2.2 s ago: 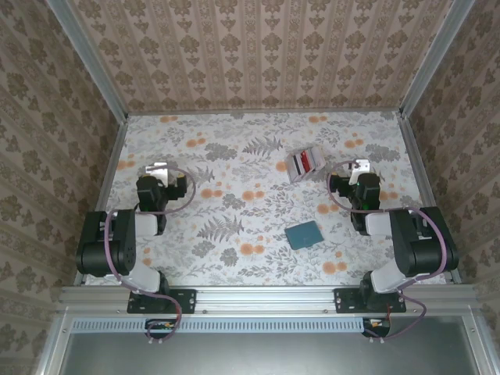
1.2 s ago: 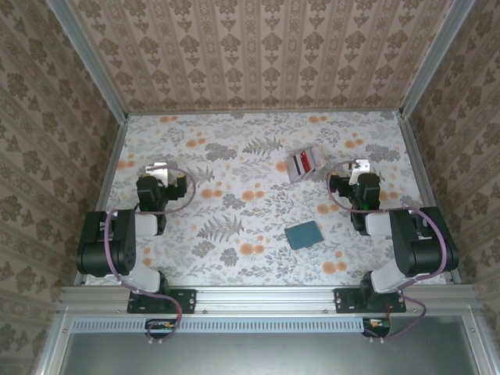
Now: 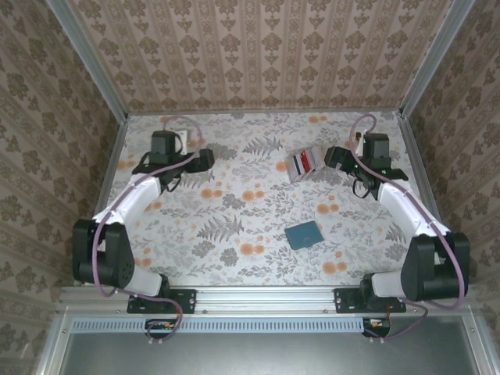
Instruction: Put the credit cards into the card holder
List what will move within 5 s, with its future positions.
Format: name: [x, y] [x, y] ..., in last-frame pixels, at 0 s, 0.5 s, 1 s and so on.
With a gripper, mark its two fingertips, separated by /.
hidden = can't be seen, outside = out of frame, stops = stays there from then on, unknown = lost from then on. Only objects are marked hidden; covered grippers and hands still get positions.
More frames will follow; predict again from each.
teal card holder wallet: [304, 235] [304, 235] [304, 235] [304, 235] [304, 235] [304, 235] [300, 227] [293, 213] hidden hidden [269, 216]
clear box of credit cards: [305, 163] [305, 163] [298, 167] [292, 170] [285, 173] stops
robot's left gripper: [185, 159]/[209, 157] [227, 167]/[249, 168] [232, 172]/[253, 173] [234, 173]/[255, 173] [240, 165]/[262, 164] [255, 187]/[277, 193] [258, 185]/[280, 192] [249, 186]/[272, 191] [206, 192]/[228, 184] [196, 195]/[217, 186] [242, 191]/[261, 193]
robot's right gripper: [330, 155]/[354, 163] [314, 147]/[333, 154] [291, 153]/[309, 157] [280, 169]/[298, 170] [294, 159]/[315, 157] [308, 198]/[329, 201] [309, 239]/[330, 243] [305, 217]/[305, 217] [299, 198]/[299, 198] [256, 225]/[269, 214] [283, 232]/[297, 232]

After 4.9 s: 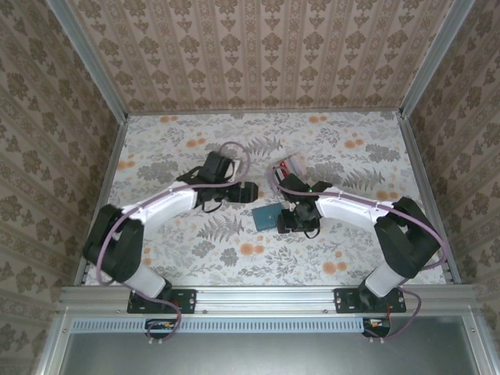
teal card holder wallet: [269, 216] [269, 216] [270, 216] [255, 211] [255, 210] [255, 210] [255, 210] [255, 209] [254, 207] [254, 205] [254, 202]
robot's left gripper: [233, 192]/[254, 194] [250, 199]/[267, 200] [249, 215]/[266, 216] [244, 216]/[261, 215] [210, 200]/[226, 194] [211, 202]/[228, 195] [209, 201]/[226, 195] [218, 206]/[234, 199] [225, 201]/[241, 195] [239, 196]/[251, 191] [242, 200]/[254, 195]
robot's right gripper: [283, 230]/[297, 229] [284, 228]/[295, 231] [280, 225]/[290, 228] [263, 202]/[273, 204] [262, 207]/[272, 204] [252, 210]/[261, 203] [256, 214]/[263, 208] [259, 212]/[260, 210] [255, 197]/[257, 196] [259, 192]/[261, 192] [258, 186]/[260, 186]

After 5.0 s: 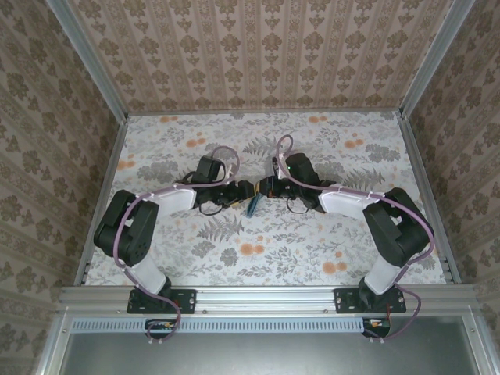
teal card holder wallet: [254, 202] [256, 202] [257, 203] [254, 205] [252, 206] [256, 207] [261, 207] [262, 208] [260, 208] [255, 206] [250, 207]
robot's left gripper: [242, 200]/[254, 194] [247, 200]/[251, 199] [241, 198]/[242, 198] [238, 199]/[239, 199] [235, 202]/[240, 200] [219, 213]/[225, 210] [220, 213]/[226, 209] [224, 209]/[230, 206] [226, 201]/[232, 198] [215, 208]/[220, 206] [217, 209]/[222, 206]
robot's right gripper: [258, 186]/[260, 186] [262, 187]/[263, 188] [278, 201]/[283, 202] [270, 182]/[279, 183] [251, 207]/[256, 208] [256, 208]/[261, 209] [258, 193]/[264, 194] [259, 192]/[265, 193] [242, 194]/[249, 196] [231, 199]/[239, 200] [223, 204]/[238, 205]

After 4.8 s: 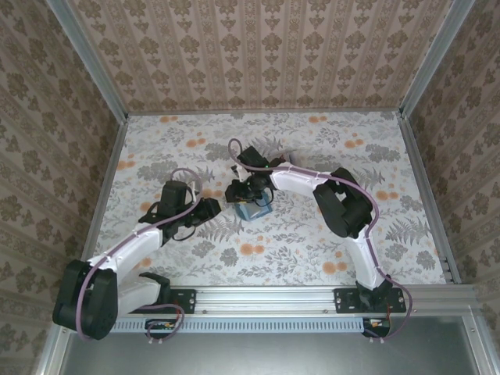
robot's left gripper: [215, 210]/[220, 207] [218, 206]/[223, 204] [221, 210]/[224, 208] [231, 212]/[233, 210] stops
robot's right gripper: [228, 201]/[235, 202] [223, 202]/[234, 205] [234, 206]/[234, 206] [238, 200]/[242, 201] [264, 202]/[269, 203] [258, 202]/[264, 202] [259, 203]/[265, 203] [260, 203]/[266, 203] [254, 203]/[260, 204] [260, 203]/[266, 203] [260, 203]/[266, 203]

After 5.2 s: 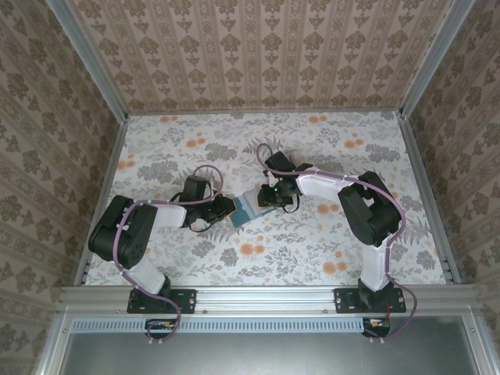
teal card holder wallet: [252, 207] [253, 206] [253, 207] [250, 209] [245, 214] [243, 217] [244, 217] stops
robot's left gripper: [233, 211]/[236, 209] [235, 210]/[237, 208] [235, 210]/[237, 208] [227, 210]/[230, 209] [214, 200]/[216, 198] [229, 202]/[231, 200] [239, 212]/[241, 209] [231, 217]/[234, 215] [224, 225]/[227, 223] stops
robot's right gripper: [262, 204]/[268, 204] [250, 205]/[256, 206] [236, 203]/[241, 205] [239, 211]/[244, 213] [232, 222]/[244, 221] [242, 223]/[242, 223] [236, 223]/[244, 222] [238, 222]/[245, 222] [239, 221]/[245, 221] [243, 213]/[245, 213] [252, 206]/[254, 206]

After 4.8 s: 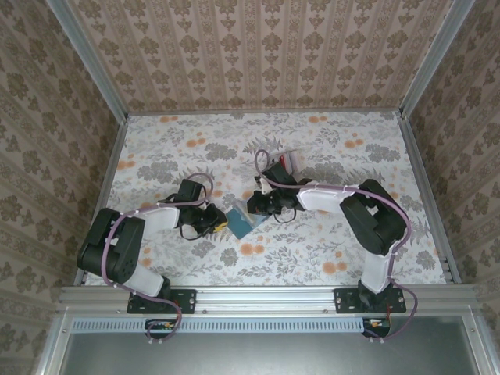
teal card holder wallet: [248, 216] [248, 216] [249, 216] [253, 216] [254, 216] [253, 215] [252, 214] [252, 214] [250, 211] [248, 208] [247, 205]
robot's left gripper: [224, 225]/[226, 223] [224, 225]/[226, 223] [225, 225]/[227, 222] [228, 214]/[230, 212] [239, 201]/[241, 199] [237, 219]/[239, 216] [236, 219]/[238, 217] [235, 219]/[237, 217] [230, 214]/[233, 212] [229, 207]/[232, 205] [229, 207]/[232, 205]
robot's right gripper: [248, 210]/[250, 211] [256, 207]/[258, 208] [241, 217]/[243, 217] [242, 224]/[245, 224] [243, 224]/[245, 224] [243, 224]/[245, 224] [255, 208]/[259, 209] [266, 204]/[271, 205] [275, 174]/[284, 175] [292, 158]/[307, 158] [294, 163]/[309, 162]

